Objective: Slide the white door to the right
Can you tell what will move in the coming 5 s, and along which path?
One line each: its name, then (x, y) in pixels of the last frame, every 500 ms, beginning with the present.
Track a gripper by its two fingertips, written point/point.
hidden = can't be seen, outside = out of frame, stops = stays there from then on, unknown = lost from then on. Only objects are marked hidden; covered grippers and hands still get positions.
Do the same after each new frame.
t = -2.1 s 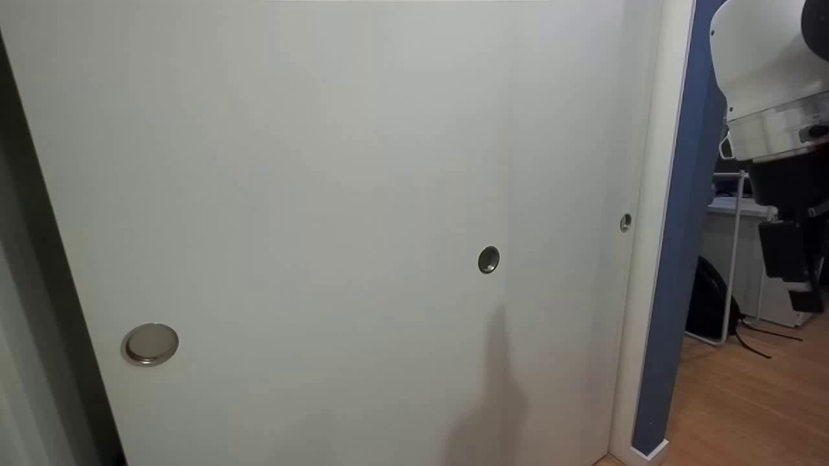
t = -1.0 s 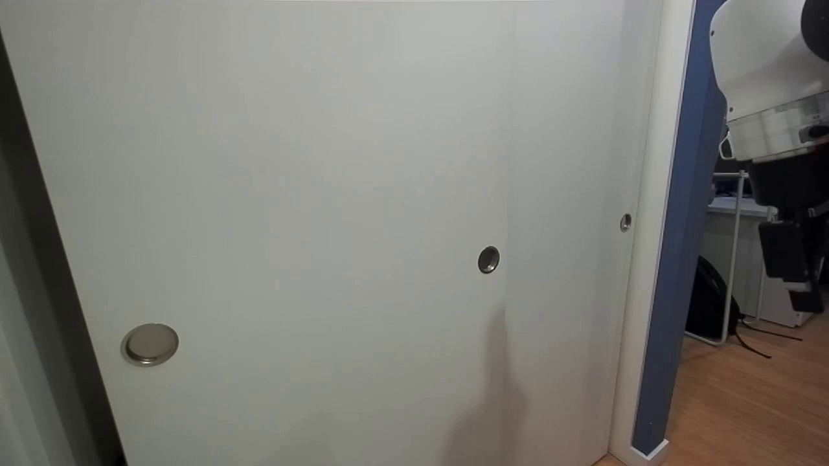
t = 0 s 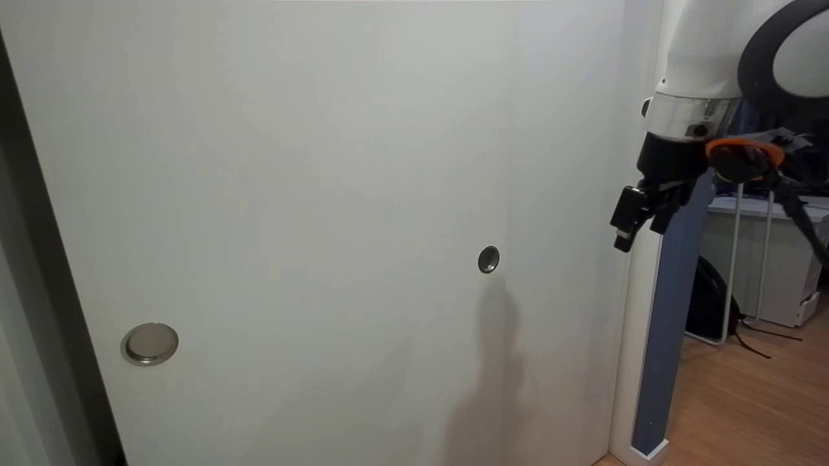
white sliding door: (285, 227) (285, 227) (285, 227) (285, 227) (285, 227) (285, 227) (285, 227) (285, 227) (285, 227) (290, 226) (311, 226)
gripper: (656, 231)/(623, 247) (606, 238)/(572, 251) (597, 241)/(563, 254) (576, 245)/(543, 252) (557, 240)/(526, 246) (543, 257)/(512, 262) (532, 256)/(500, 260) (524, 261)/(490, 266) (524, 261)/(491, 268) (529, 258)/(495, 266) (537, 257)/(502, 263)

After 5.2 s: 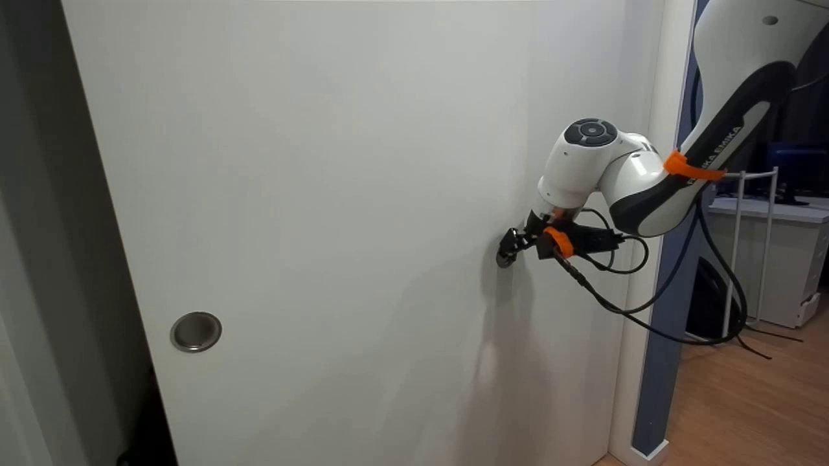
white sliding door: (319, 225) (350, 225) (381, 225) (411, 225) (411, 225) (411, 225) (411, 225) (414, 225) (427, 225) (454, 225) (468, 225)
gripper: (548, 254)/(513, 259) (584, 244)/(549, 248) (641, 227)/(603, 229) (638, 240)/(601, 245) (599, 245)/(566, 249) (585, 239)/(553, 243) (587, 246)/(555, 251) (590, 244)/(559, 250) (598, 243)/(566, 246) (621, 241)/(587, 241) (640, 238)/(605, 236)

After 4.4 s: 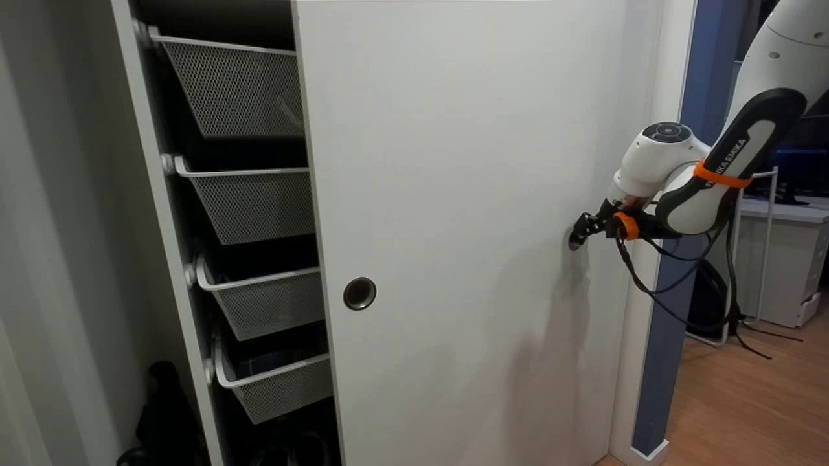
white sliding door: (451, 225) (465, 225) (479, 225) (492, 225) stops
gripper: (617, 242)/(583, 242) (637, 239)/(602, 237) (681, 228)/(644, 225) (678, 234)/(640, 233) (642, 252)/(607, 255) (642, 271)/(606, 280) (618, 283)/(589, 303) (551, 278)/(517, 300) (552, 276)/(515, 296) (504, 265)/(459, 281) (465, 249)/(418, 261)

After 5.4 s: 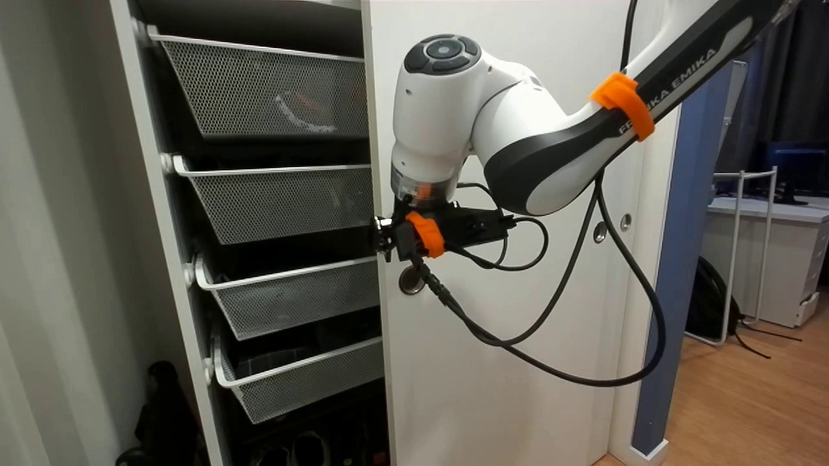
white sliding door: (492, 225) (492, 225) (492, 225) (493, 225) (503, 226) (523, 226) (546, 227) (549, 227) (551, 227) (553, 227) (559, 227)
gripper: (436, 247)/(390, 257) (414, 251)/(368, 258) (417, 256)/(372, 261) (424, 256)/(379, 259) (429, 255)/(384, 258) (459, 251)/(417, 252) (496, 243)/(456, 244) (492, 245)/(455, 250) (503, 245)/(467, 253) (505, 244)/(469, 253) (516, 243)/(479, 250)

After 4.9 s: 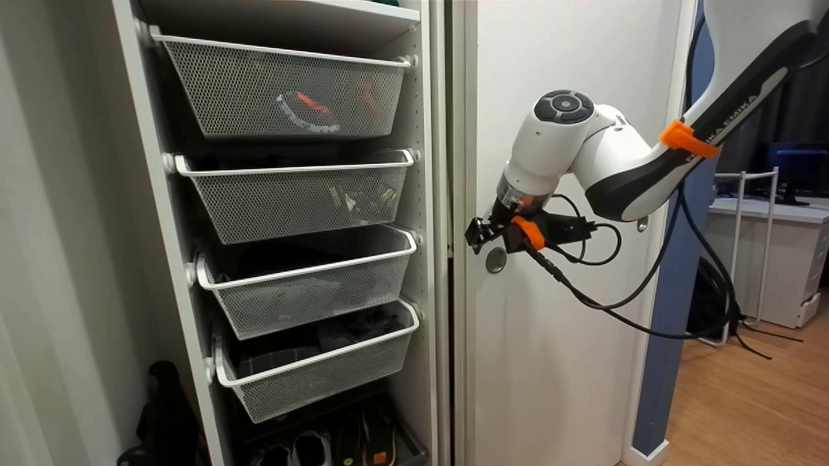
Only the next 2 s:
gripper: (514, 243)/(477, 250) (522, 244)/(485, 250) (514, 288)/(477, 296) (512, 291)/(466, 305) (507, 216)/(444, 226)

